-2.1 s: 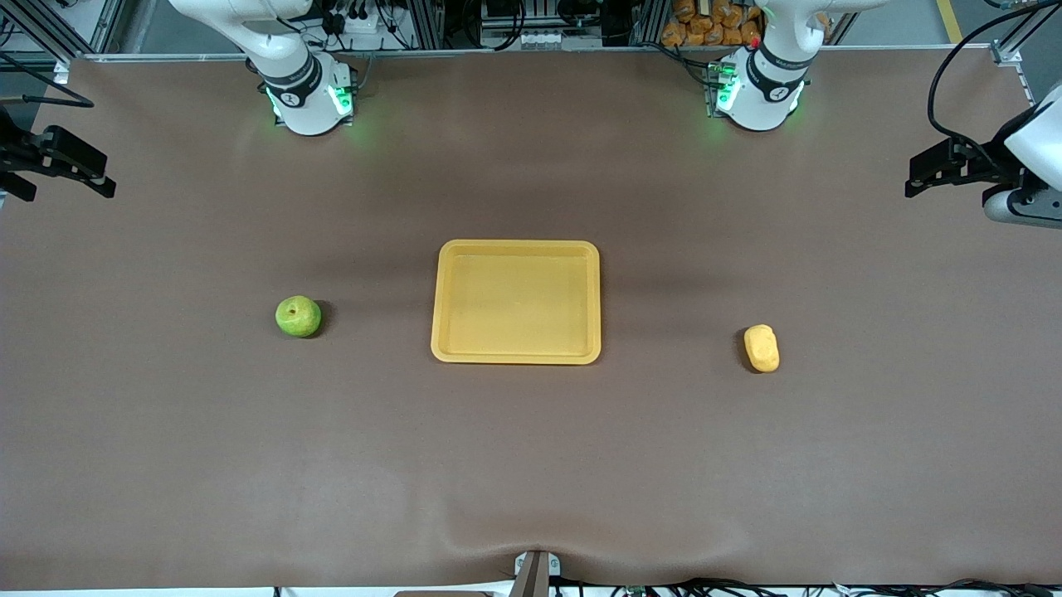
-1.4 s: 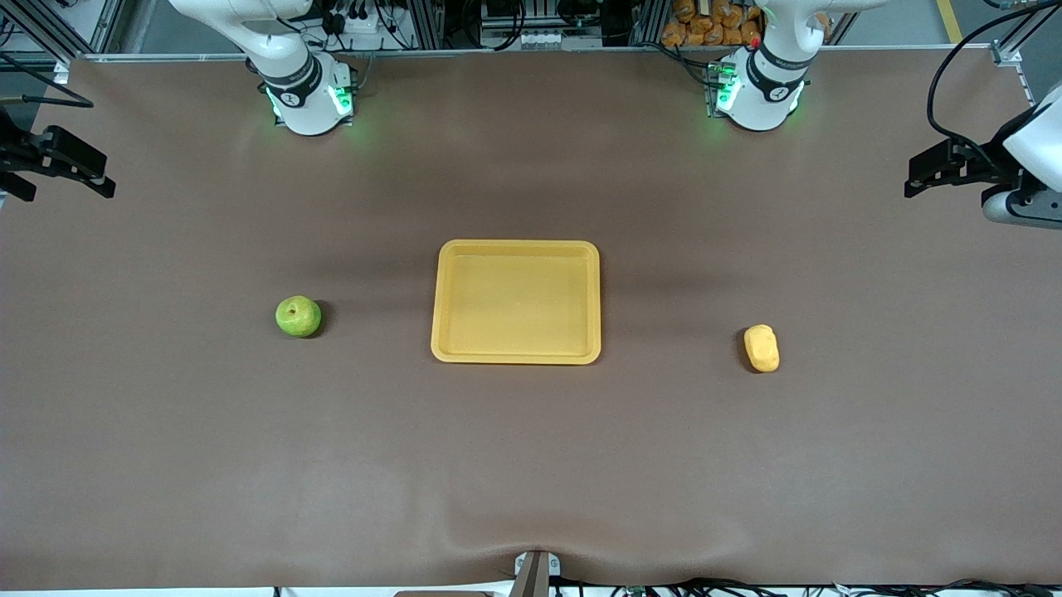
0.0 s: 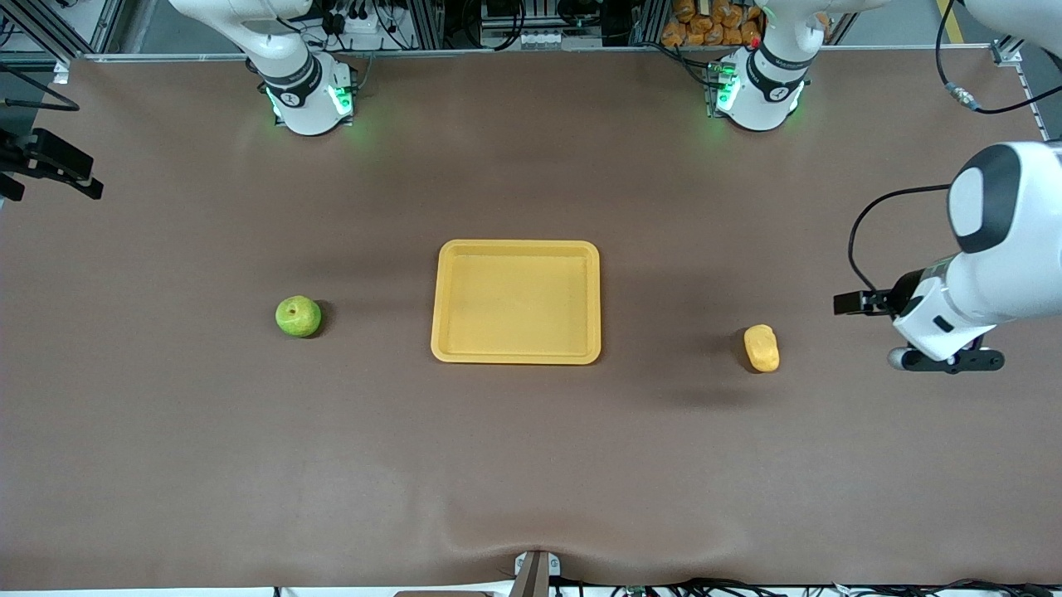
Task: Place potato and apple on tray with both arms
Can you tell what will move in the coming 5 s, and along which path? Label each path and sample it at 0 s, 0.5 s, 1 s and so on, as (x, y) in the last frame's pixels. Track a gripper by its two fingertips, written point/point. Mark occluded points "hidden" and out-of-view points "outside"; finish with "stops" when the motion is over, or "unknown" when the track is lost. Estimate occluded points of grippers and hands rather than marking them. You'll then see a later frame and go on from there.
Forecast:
yellow potato: (762, 348) (762, 348) (762, 348) (762, 348) (761, 349) (757, 348) (742, 325) (730, 307) hidden hidden hidden
robot's left gripper: (843, 313)/(900, 311) (810, 336)/(862, 336) (776, 357)/(822, 350) (754, 361)/(797, 350) (748, 358)/(781, 348) (753, 362)/(779, 354) (764, 340)/(792, 332) (704, 314)/(734, 309) (606, 299)/(635, 295) (578, 301)/(605, 299) (558, 296)/(584, 295)
robot's right gripper: (27, 195)/(99, 193) (64, 225)/(132, 222) (92, 242)/(156, 238) (130, 279)/(189, 274) (161, 301)/(216, 296) (193, 322)/(244, 318) (219, 330)/(267, 326) (250, 330)/(295, 326) (261, 325)/(303, 321) (267, 322)/(309, 318) (277, 321)/(314, 318)

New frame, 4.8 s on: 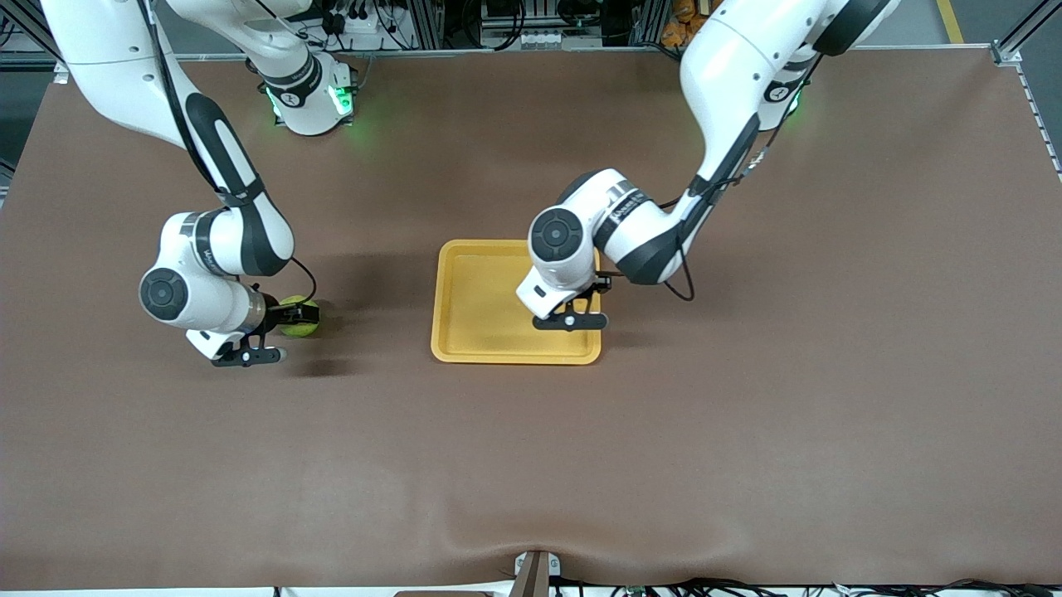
green apple: (299, 317) (299, 317) (293, 317) (309, 316) (354, 311) (408, 301) (440, 296) (455, 298) (470, 300) stops
robot's left gripper: (563, 295)/(590, 294) (559, 297)/(584, 297) (549, 302)/(589, 301) (570, 316)/(619, 311) (709, 352)/(765, 338) (805, 311)/(864, 302) (825, 258)/(887, 257) (865, 222)/(930, 229) (882, 203)/(951, 210) (891, 195)/(962, 200) (890, 195)/(961, 199)
robot's right gripper: (272, 323)/(313, 319) (277, 321)/(314, 317) (272, 322)/(309, 319) (280, 320)/(319, 318) (336, 314)/(376, 316) (388, 300)/(429, 304) (430, 295)/(469, 300) (451, 299)/(488, 305) (452, 299)/(493, 306) (452, 297)/(494, 304) (427, 303)/(473, 313)

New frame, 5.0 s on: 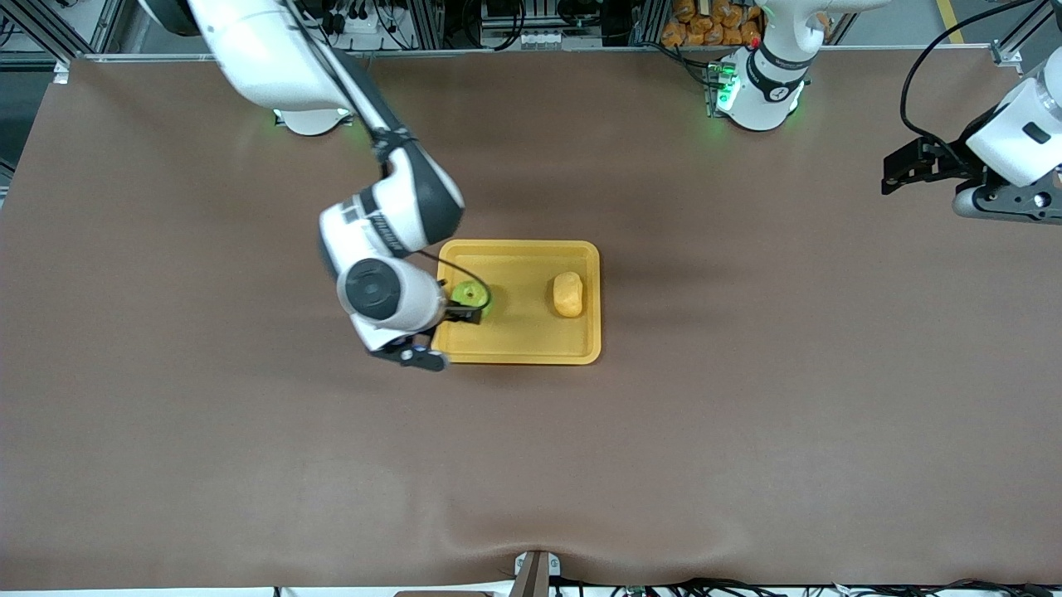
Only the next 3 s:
robot's right gripper: (420, 304)/(467, 315) (348, 322)/(399, 337) (275, 327)/(329, 341) (197, 315)/(251, 334) (118, 287)/(173, 303) (50, 234)/(110, 247) (39, 187)/(101, 202)

